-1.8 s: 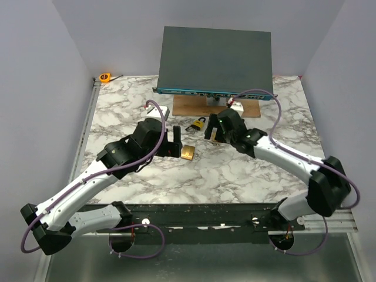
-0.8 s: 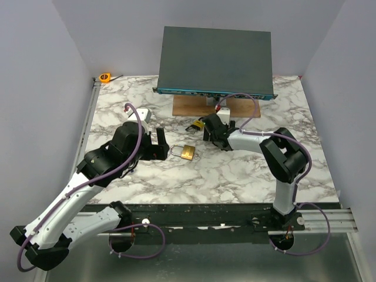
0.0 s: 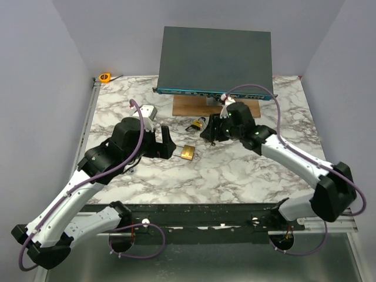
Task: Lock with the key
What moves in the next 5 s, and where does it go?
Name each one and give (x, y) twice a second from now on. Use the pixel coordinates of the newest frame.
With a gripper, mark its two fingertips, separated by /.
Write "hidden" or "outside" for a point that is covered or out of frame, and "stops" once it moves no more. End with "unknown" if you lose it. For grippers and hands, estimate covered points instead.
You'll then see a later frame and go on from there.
long-shackle brass padlock: (206, 128) (198, 131) (199, 133) (201, 135) (204, 137) (203, 138) (202, 137) (201, 136) (191, 144) (185, 139) (188, 121)
small silver keys on a ring: (213, 143) (215, 149) (224, 151) (225, 154) (229, 157) (228, 159) (226, 158) (224, 158) (211, 161) (201, 152) (205, 138)
robot's left gripper: (154, 142)/(175, 146) (165, 112)/(181, 129) (179, 124)/(185, 141) (183, 130)/(186, 143) (179, 128)/(182, 149) (185, 128)/(185, 143) (185, 131)/(186, 139) (188, 133)/(188, 134) (179, 139)/(179, 139) (174, 128)/(175, 128) (174, 109)/(174, 110)
robot's right gripper: (202, 135)/(211, 134) (201, 137)/(203, 131) (210, 143)/(208, 136) (212, 146)/(210, 138) (218, 148)/(214, 139) (217, 150)/(213, 141) (214, 149)/(211, 140) (213, 148)/(210, 139) (199, 136)/(205, 130) (213, 128)/(213, 122) (212, 119)/(207, 104)

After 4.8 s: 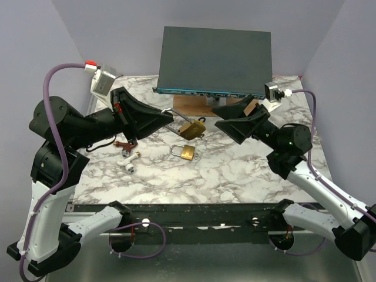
long-shackle brass padlock: (186, 125) (189, 119) (188, 119) (188, 120) (190, 122) (199, 134) (195, 149) (195, 152) (196, 157) (196, 155) (197, 152)
small silver keys on a ring: (202, 136) (206, 140) hidden hidden (211, 145) hidden hidden hidden hidden hidden hidden
robot's left gripper: (173, 114)/(173, 115) (177, 106)/(177, 106) (175, 109)/(175, 109) (175, 110)/(175, 110) (173, 109)/(174, 109) (170, 130)/(172, 139) (176, 143)/(177, 148) (178, 151)/(178, 151) (179, 157)/(179, 158) (180, 158)/(180, 158) (182, 151)/(182, 151)
robot's right gripper: (216, 121)/(212, 108) (199, 134)/(193, 118) (191, 129)/(188, 120) (187, 128)/(184, 122) (189, 128)/(188, 126) (202, 140)/(201, 138) (199, 153)/(199, 150) (200, 156)/(200, 154) (199, 161)/(199, 158) (199, 161)/(198, 158) (199, 155)/(199, 152)

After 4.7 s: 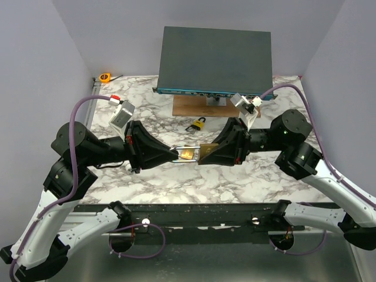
long-shackle brass padlock: (196, 154) (198, 151) (199, 150) (199, 151) (199, 152) (200, 155) (200, 157) (200, 157) (198, 156) (194, 162) (185, 163)
robot's left gripper: (180, 155)/(180, 155) (183, 150)/(183, 150) (187, 146)/(187, 147) (189, 146)/(189, 146) (189, 152)/(189, 152) (192, 158)/(192, 159) (192, 161)/(192, 162) (193, 162)/(193, 162) (194, 160)/(194, 161) (190, 162)/(190, 162) (169, 158)/(169, 158)
robot's right gripper: (199, 158)/(198, 155) (199, 154)/(199, 152) (198, 153)/(197, 150) (198, 152)/(197, 149) (198, 156)/(197, 153) (199, 160)/(198, 157) (199, 163)/(198, 160) (198, 163)/(197, 160) (197, 161)/(196, 158) (187, 159)/(189, 143) (209, 167)/(207, 145)

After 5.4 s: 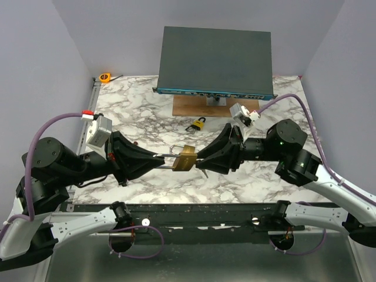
long-shackle brass padlock: (177, 162) (177, 162) (187, 156) (213, 154) (230, 153) (240, 155) (236, 157) stops
small silver keys on a ring: (202, 168) (198, 165) (208, 160) (225, 151) (244, 154) (250, 156) (249, 157) hidden hidden hidden hidden
robot's left gripper: (166, 158)/(166, 159) (167, 157)/(167, 157) (166, 147)/(166, 147) (203, 155)/(204, 155) (232, 141)/(232, 141) (233, 150)/(241, 146) (217, 144)/(232, 142) (160, 153)/(174, 148) (143, 148)/(157, 141) (147, 153)/(159, 146) (153, 156)/(163, 149)
robot's right gripper: (196, 164)/(195, 156) (197, 162)/(197, 162) (212, 160)/(212, 160) (235, 152)/(235, 152) (250, 152)/(251, 153) (248, 143)/(260, 151) (246, 139)/(259, 147) (207, 146)/(223, 150) (182, 146)/(196, 148) (183, 149)/(197, 150) (186, 150)/(194, 151)

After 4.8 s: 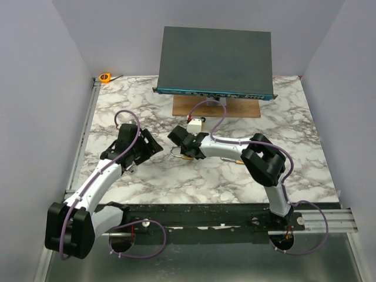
wide brass padlock: (183, 153) (187, 150) (189, 143) (188, 142) (185, 147) (181, 145) (180, 142) (178, 135) (186, 139) (193, 142) (198, 146)
robot's left gripper: (150, 156)/(162, 148) (157, 156)/(166, 151) (166, 141)/(173, 139) (167, 138)/(174, 138) (166, 141)/(173, 142) (168, 145)/(174, 146) (176, 143)/(176, 143) (174, 135)/(175, 135) (180, 141)/(181, 141) (185, 142)/(185, 142) (190, 143)/(190, 143)
robot's right gripper: (187, 149)/(193, 150) (189, 148)/(198, 149) (189, 139)/(198, 140) (189, 136)/(197, 137) (186, 142)/(192, 142) (181, 140)/(187, 141) (182, 141)/(186, 141) (191, 141)/(195, 135) (201, 144)/(204, 126) (194, 156)/(195, 136) (198, 158)/(195, 146)

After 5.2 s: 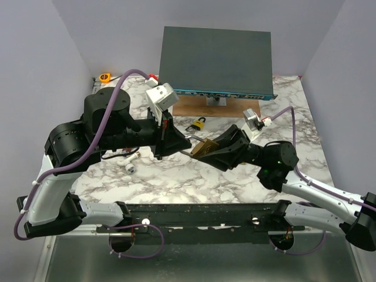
wide brass padlock: (199, 147) (201, 152) (201, 159) (201, 173) (204, 171) (206, 170) (208, 169) (208, 166) (206, 160) (203, 154) (201, 152)
robot's left gripper: (190, 142)/(191, 143) (189, 143)/(190, 144) (185, 152)/(188, 159) (186, 168)/(188, 175) (186, 173)/(187, 180) (187, 168)/(188, 174) (191, 169)/(191, 170) (191, 168)/(191, 169) (193, 164)/(193, 164) (192, 152)/(192, 152) (191, 145)/(191, 145)
robot's right gripper: (199, 157)/(196, 149) (201, 155)/(200, 152) (205, 162)/(204, 159) (206, 176)/(205, 173) (208, 175)/(207, 172) (209, 174)/(209, 170) (213, 174)/(212, 170) (211, 172)/(210, 168) (207, 168)/(206, 165) (202, 159)/(202, 156) (198, 153)/(198, 151)

